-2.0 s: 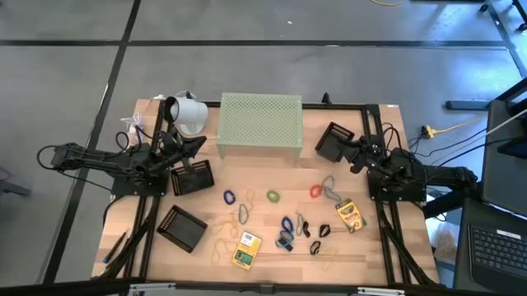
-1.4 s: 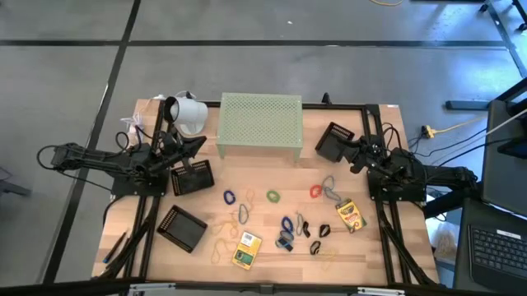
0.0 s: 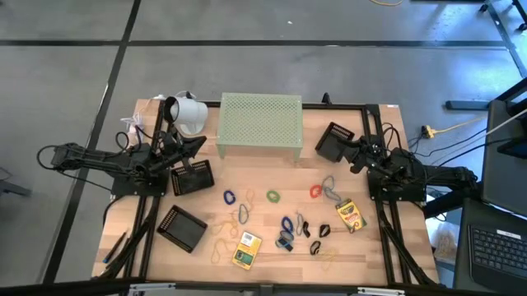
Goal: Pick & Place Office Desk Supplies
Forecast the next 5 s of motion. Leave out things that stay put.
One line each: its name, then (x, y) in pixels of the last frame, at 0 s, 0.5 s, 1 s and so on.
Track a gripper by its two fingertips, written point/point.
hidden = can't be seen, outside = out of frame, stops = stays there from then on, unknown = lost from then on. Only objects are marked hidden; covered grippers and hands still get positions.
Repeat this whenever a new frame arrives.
robot's left gripper: (207, 137)/(207, 138) (206, 136)/(206, 136) (206, 135)/(206, 135) (208, 141)/(208, 142) (215, 143)/(217, 151) (221, 144)/(224, 152) stops
robot's right gripper: (336, 144)/(337, 140) (340, 137)/(342, 134) (340, 136)/(342, 133) (340, 136)/(342, 133) (353, 123)/(357, 123) (348, 128)/(351, 124) (328, 154)/(332, 148) (325, 189)/(325, 182) (318, 196)/(317, 192) (312, 201)/(311, 194) (309, 194)/(309, 191)

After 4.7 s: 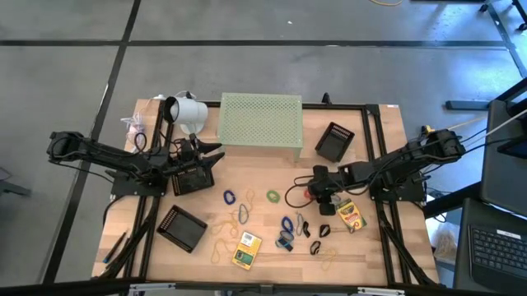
red hair tie: (310, 192) hidden hidden hidden hidden (292, 176) hidden hidden hidden hidden (290, 162)
robot's right gripper: (311, 198)/(311, 192) (307, 192)/(307, 191) (302, 185)/(302, 184) (325, 156)/(325, 155) (334, 135)/(334, 135) (311, 169)/(312, 164) (299, 188)/(298, 178) (295, 185)/(295, 177) (294, 186)/(294, 182) (295, 183)/(295, 183) (293, 165)/(293, 164)

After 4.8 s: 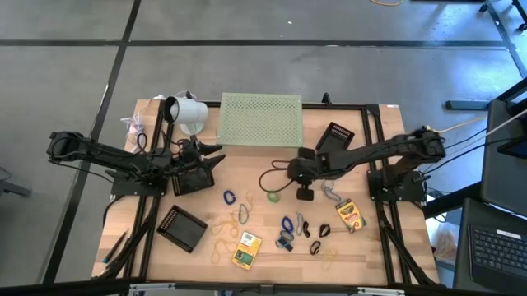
red hair tie: hidden (291, 151) (310, 129) hidden hidden hidden hidden hidden (331, 153) stops
robot's right gripper: (295, 177)/(295, 176) (291, 154)/(291, 154) (309, 131)/(310, 130) (335, 127)/(336, 127) (332, 142)/(333, 142) (330, 145)/(334, 142) (319, 159)/(324, 154) (324, 189)/(326, 184) (324, 196)/(325, 190) (320, 190)/(325, 186) (320, 186)/(324, 183)

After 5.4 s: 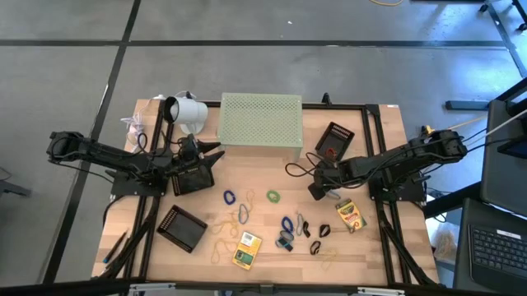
light blue elastic band: hidden (323, 184) (284, 169) (274, 174) (273, 178) (273, 183) (267, 187) (232, 209) (194, 229) (190, 225) (187, 224)
robot's left gripper: (221, 144)/(225, 151) (225, 152)/(226, 161) (236, 160)/(236, 173) (261, 166)/(262, 180) (275, 173)/(274, 184) (275, 181)/(274, 181) (274, 181)/(274, 181) (244, 201)/(244, 201) (191, 225)/(191, 226) (190, 220)/(190, 220) (184, 218)/(184, 219)
robot's right gripper: (322, 183)/(322, 183) (306, 180)/(306, 180) (284, 175)/(284, 175) (275, 178)/(275, 178) (275, 182)/(275, 182) (275, 184)/(275, 184) (276, 188)/(276, 180) (288, 190)/(288, 180) (289, 184)/(289, 175) stops

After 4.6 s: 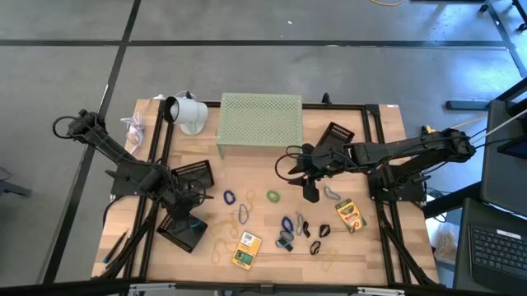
light blue elastic band: (332, 193) (332, 193) (332, 193) (332, 193) (332, 193) (332, 193) (332, 193) hidden hidden (262, 171) (262, 170)
robot's left gripper: (188, 219)/(188, 219) (183, 219)/(183, 219) (180, 219)/(181, 223) (200, 217)/(201, 222) (228, 190)/(228, 195) (232, 180)/(234, 185) (232, 158)/(235, 163) (236, 158)/(240, 164) (246, 168)/(249, 176) (259, 166)/(262, 176) (259, 170)/(262, 179)
robot's right gripper: (288, 183)/(289, 174) (288, 183)/(289, 174) (291, 183)/(292, 175) (318, 185)/(323, 180) (327, 193)/(333, 188) (330, 194)/(335, 188) (330, 193)/(331, 192) (319, 177)/(319, 177) (270, 173)/(270, 173) (263, 170)/(263, 170) (263, 167)/(263, 167)

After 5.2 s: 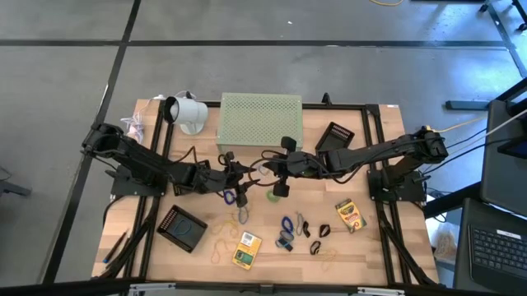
light blue elastic band: (263, 169) (262, 169) (259, 168) (252, 181) (225, 207) (197, 229) (192, 235) stops
robot's left gripper: (257, 170)/(260, 179) (260, 164)/(263, 173) (262, 167)/(262, 167) (261, 169)/(261, 169) (230, 212)/(230, 213) (192, 230)/(192, 231) (189, 227)/(190, 231) (212, 220)/(213, 226) (226, 185)/(227, 191) (229, 174)/(231, 181) (231, 174)/(233, 180)
robot's right gripper: (264, 165)/(264, 165) (262, 165)/(262, 165) (262, 165)/(262, 165) (263, 172)/(264, 163) (278, 178)/(280, 168) (278, 177)/(280, 168) (278, 177)/(280, 168) (278, 177)/(280, 168) (278, 184)/(280, 176) (280, 207)/(278, 200) (277, 203)/(274, 196)

